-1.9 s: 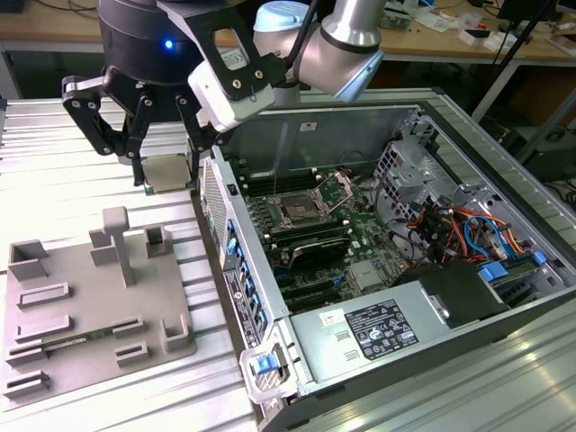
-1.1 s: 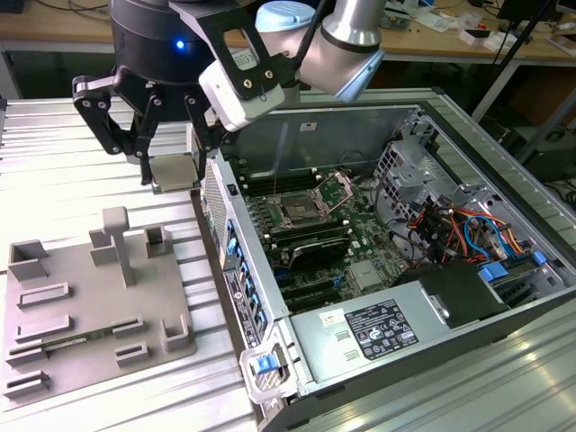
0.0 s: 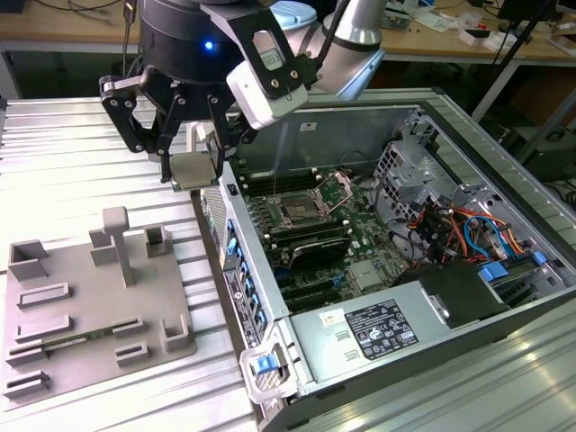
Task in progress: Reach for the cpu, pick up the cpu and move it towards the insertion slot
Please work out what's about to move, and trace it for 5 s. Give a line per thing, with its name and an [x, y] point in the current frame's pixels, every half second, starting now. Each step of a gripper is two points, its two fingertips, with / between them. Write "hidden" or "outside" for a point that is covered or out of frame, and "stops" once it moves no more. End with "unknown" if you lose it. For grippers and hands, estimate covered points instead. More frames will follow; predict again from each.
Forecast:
square silver CPU chip: [193, 170] [199, 170] [202, 170] [204, 170] [205, 170] [207, 170] [211, 169] [218, 168] [221, 167] [226, 166] [227, 166]
gripper: [215, 182]/[172, 187] [220, 181]/[177, 187] [222, 181]/[180, 186] [223, 181]/[181, 186] [224, 181]/[182, 186] [225, 181]/[183, 186] [229, 180]/[187, 186] [235, 179]/[194, 185] [239, 178]/[198, 183] [242, 177]/[202, 182] [244, 176]/[204, 182]

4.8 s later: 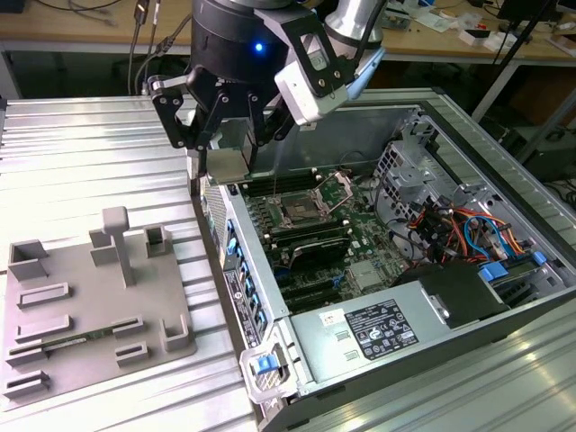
square silver CPU chip: [227, 166] [228, 165] [229, 164] [230, 164] [233, 163] [239, 161] [253, 157] [267, 152] [281, 146] [295, 140] [309, 135]
gripper: [243, 177]/[203, 182] [244, 176]/[205, 181] [245, 175]/[206, 180] [246, 175]/[207, 180] [248, 174]/[209, 179] [256, 172]/[217, 177] [272, 168]/[235, 173] [280, 161]/[245, 165] [294, 153]/[260, 157] [309, 148]/[277, 151] [320, 142]/[290, 145]

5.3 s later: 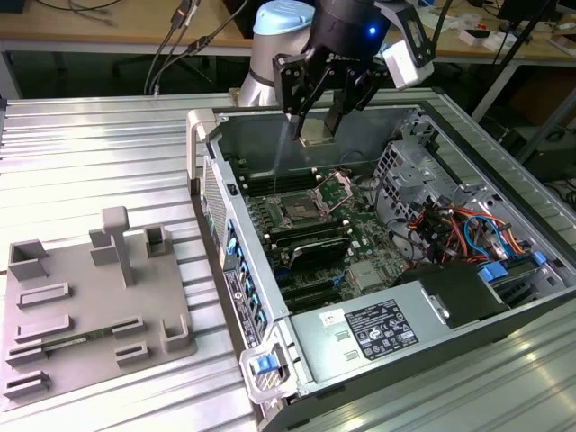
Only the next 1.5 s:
square silver CPU chip: [315, 132] [323, 129] [326, 127] [328, 126]
gripper: [325, 140]/[295, 143] [330, 136]/[301, 139] [335, 134]/[306, 136] [336, 133]/[307, 135]

